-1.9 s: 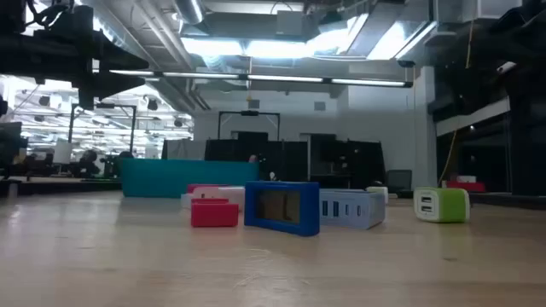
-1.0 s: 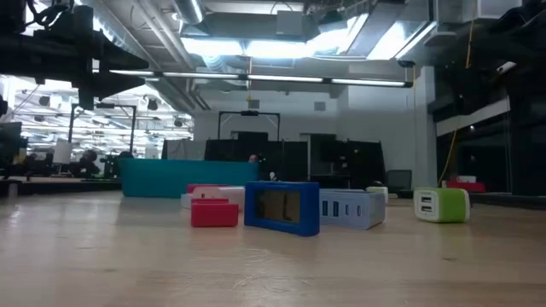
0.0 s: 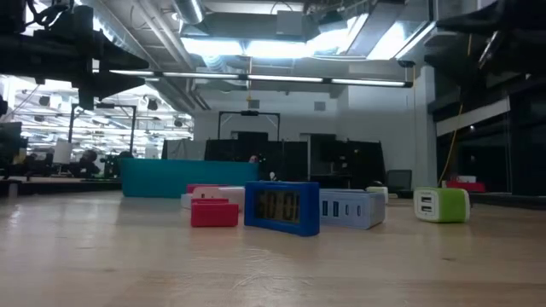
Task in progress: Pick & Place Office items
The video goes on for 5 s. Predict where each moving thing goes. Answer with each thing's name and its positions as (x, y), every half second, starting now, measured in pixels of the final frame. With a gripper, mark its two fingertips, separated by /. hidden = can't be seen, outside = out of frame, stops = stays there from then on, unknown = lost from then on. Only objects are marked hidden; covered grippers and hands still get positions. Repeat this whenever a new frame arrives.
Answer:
crimson charger block: (208, 193) (208, 193) (208, 193) (208, 193) (208, 193) (208, 193) (208, 193) (208, 192) (209, 189) (210, 187) (216, 177)
robot's left gripper: (147, 82)/(151, 67) (147, 82)/(151, 67) (140, 62)/(144, 42) (131, 69)/(135, 49) (137, 64)/(139, 42) (159, 19)/outside (216, 72)/(221, 63) (225, 127)/(218, 126) (216, 158)/(206, 161) (216, 178)/(202, 182) (213, 192)/(199, 197)
robot's right gripper: (436, 28)/(426, 60) (431, 45)/(430, 75) (445, 21)/(437, 56) (445, 29)/(438, 63) (445, 27)/(439, 61) outside outside outside outside outside outside

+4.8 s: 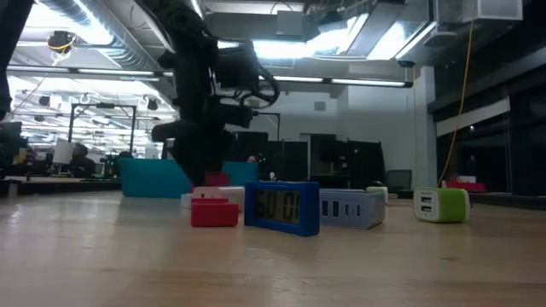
crimson charger block: (210, 186) (222, 166) (234, 147) (231, 142) (218, 146) hidden hidden hidden hidden hidden hidden
robot's left gripper: (213, 190)/(199, 194) (216, 192)/(206, 196) (218, 176)/(215, 174) (260, 111)/(263, 110) (212, 147)/(214, 147) (207, 150)/(215, 149) (233, 125)/(254, 112) (209, 141)/(249, 129) (222, 179)/(262, 172) (210, 187)/(247, 184) (210, 219)/(247, 219)

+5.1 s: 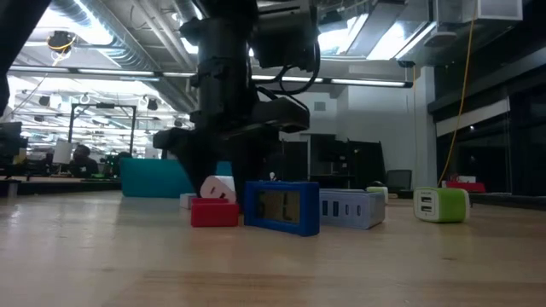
pale pink USB charger: (224, 193) (255, 160) (217, 95) (207, 131) hidden hidden hidden hidden hidden hidden hidden
robot's left gripper: (212, 219)/(242, 219) (248, 176)/(275, 166) (208, 111)/(227, 106) (204, 138)/(217, 138) (216, 152)/(234, 153) (247, 139)/(250, 128) (256, 150)/(240, 145) (259, 178)/(237, 175) (260, 187)/(238, 187) (270, 187)/(250, 188) (279, 186)/(259, 187)

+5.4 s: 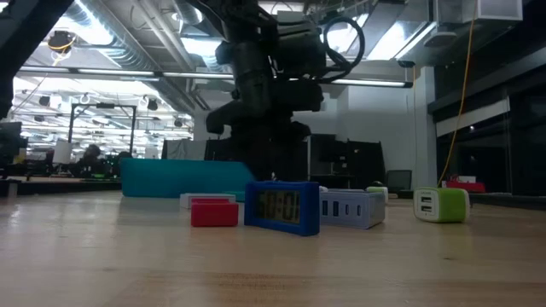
small gray charger: hidden hidden hidden hidden hidden (318, 123) (313, 71) (289, 39) (278, 19) (272, 8) (229, 82)
robot's left gripper: (285, 194)/(263, 197) (290, 194)/(269, 198) (287, 214)/(263, 217) (294, 212)/(278, 215) (286, 200)/(276, 201) (328, 130)/(331, 124) (309, 69)/(316, 61) (286, 49)/(294, 42) outside (277, 14)/(287, 5) (226, 89)/(238, 82)

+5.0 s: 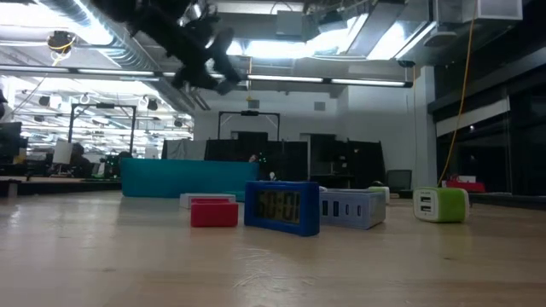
small gray charger: (229, 82) (191, 119) (160, 148) hidden hidden hidden hidden hidden hidden hidden hidden
robot's left gripper: (226, 89)/(238, 82) (178, 145)/(192, 141) (153, 155)/(168, 152) (155, 155)/(180, 148) (223, 111)/(233, 93) (265, 134)/(270, 115) (268, 161)/(299, 143) (287, 183)/(329, 163) (274, 195)/(313, 182) (278, 225)/(316, 216) (296, 221)/(314, 216)

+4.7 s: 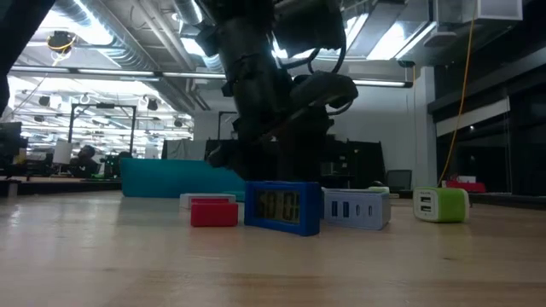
gray four-port USB charger: (357, 210) (357, 210) (392, 213) stops
small purple-gray charger: (309, 202) (312, 201) (328, 114) hidden hidden hidden hidden hidden hidden hidden hidden
robot's left gripper: (283, 224)/(313, 217) (298, 219)/(316, 213) (320, 127)/(337, 110) (259, 109)/(271, 105) (243, 146)/(252, 141) (211, 170)/(221, 167) (241, 142)/(256, 130) outside outside outside outside
robot's right gripper: outside outside outside outside outside outside outside (343, 21)/(355, 42) (357, 127)/(365, 135) (375, 158)/(376, 163) (377, 184)/(380, 187)

